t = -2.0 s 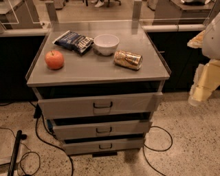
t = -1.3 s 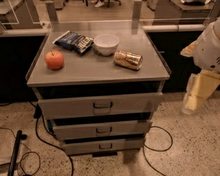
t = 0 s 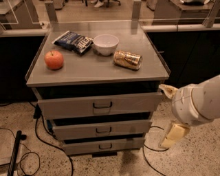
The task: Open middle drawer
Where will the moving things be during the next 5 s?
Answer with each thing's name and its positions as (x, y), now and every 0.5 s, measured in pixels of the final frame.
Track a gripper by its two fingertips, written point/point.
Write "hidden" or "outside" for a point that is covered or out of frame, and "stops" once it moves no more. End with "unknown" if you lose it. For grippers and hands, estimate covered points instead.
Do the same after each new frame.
robot gripper: (159, 86)/(162, 147) (158, 87)/(158, 147) (155, 91)/(154, 149) (156, 104)/(150, 157) (150, 113)/(141, 161) (143, 118)/(134, 162) (141, 118)/(132, 162) (137, 119)/(129, 159) (135, 120)/(128, 156) (134, 120)/(127, 154) (132, 119)/(125, 151)

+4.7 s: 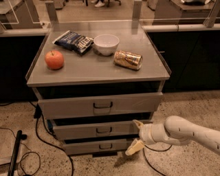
grey drawer with black handle: (102, 129) (102, 129) (102, 129) (102, 129) (102, 129) (102, 129) (102, 129) (102, 130) (102, 131) (102, 132) (102, 134)
robot gripper: (133, 121)/(126, 154) (132, 118)/(124, 149) (130, 114)/(122, 145) (130, 114)/(121, 143) (127, 114)/(119, 145) (126, 116)/(118, 147) (125, 117)/(117, 145) (125, 119)/(118, 139) (123, 122)/(120, 131) (122, 125)/(120, 132) (121, 127)/(120, 133)

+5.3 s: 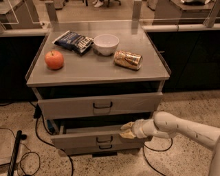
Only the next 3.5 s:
grey drawer with black handle: (102, 134) (102, 135) (102, 135) (102, 135) (102, 136) (103, 141) (102, 147) (103, 147)
robot gripper: (121, 128)/(120, 134) (125, 126)/(121, 142) (128, 124)/(122, 149) (130, 123)/(122, 152) (127, 127)/(121, 145) (127, 137)/(125, 147) (130, 150)/(128, 157) (131, 149)/(129, 156)

